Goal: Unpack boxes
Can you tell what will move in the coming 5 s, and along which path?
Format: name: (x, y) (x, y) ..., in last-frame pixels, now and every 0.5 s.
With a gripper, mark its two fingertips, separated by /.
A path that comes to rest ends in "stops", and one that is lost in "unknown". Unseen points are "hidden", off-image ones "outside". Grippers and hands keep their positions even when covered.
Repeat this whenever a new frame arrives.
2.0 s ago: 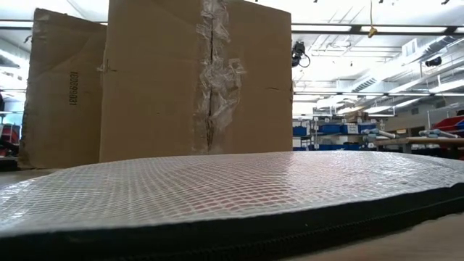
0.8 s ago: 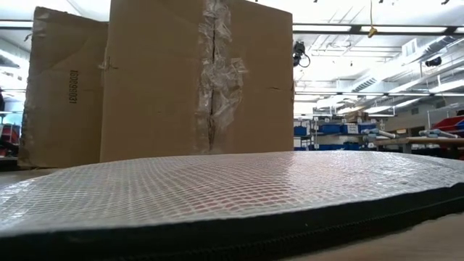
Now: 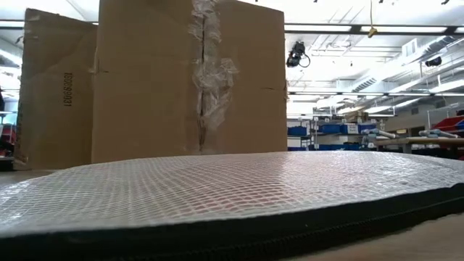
right gripper: outside outside outside outside outside outside outside outside outside (448, 137)/(441, 137) (394, 101)/(390, 107)

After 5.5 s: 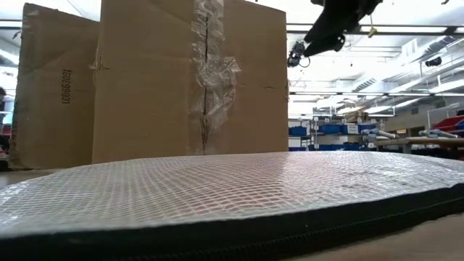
brown cardboard box: (173, 82) (166, 82) (197, 75) (236, 74) (223, 81) stops
right gripper: (304, 41)/(304, 56) (275, 44)/(278, 58) (281, 4)/(291, 24) outside outside outside outside outside outside outside outside

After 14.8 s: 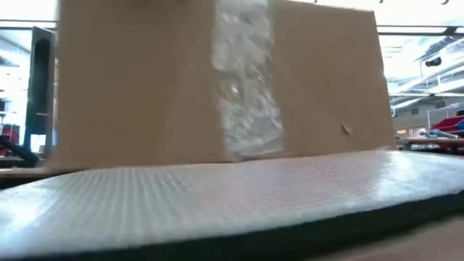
brown cardboard box: (220, 83) (218, 86) (216, 89) (208, 96) (195, 96) (192, 96) (191, 97) (190, 99) (191, 103) (177, 103) (165, 103)
clear mesh zipper pouch: (235, 203) (237, 194) (239, 185) (308, 185) (327, 184) (327, 184) (331, 179) (339, 175) (355, 182) (362, 185) (366, 185)
red utility knife: hidden hidden (296, 2) (333, 12) (328, 6) (324, 9) (320, 11) (314, 12) (309, 10) (304, 9) (302, 8)
left gripper: outside outside outside outside outside outside outside (164, 7)/(158, 6) (179, 8)/(174, 7) outside outside

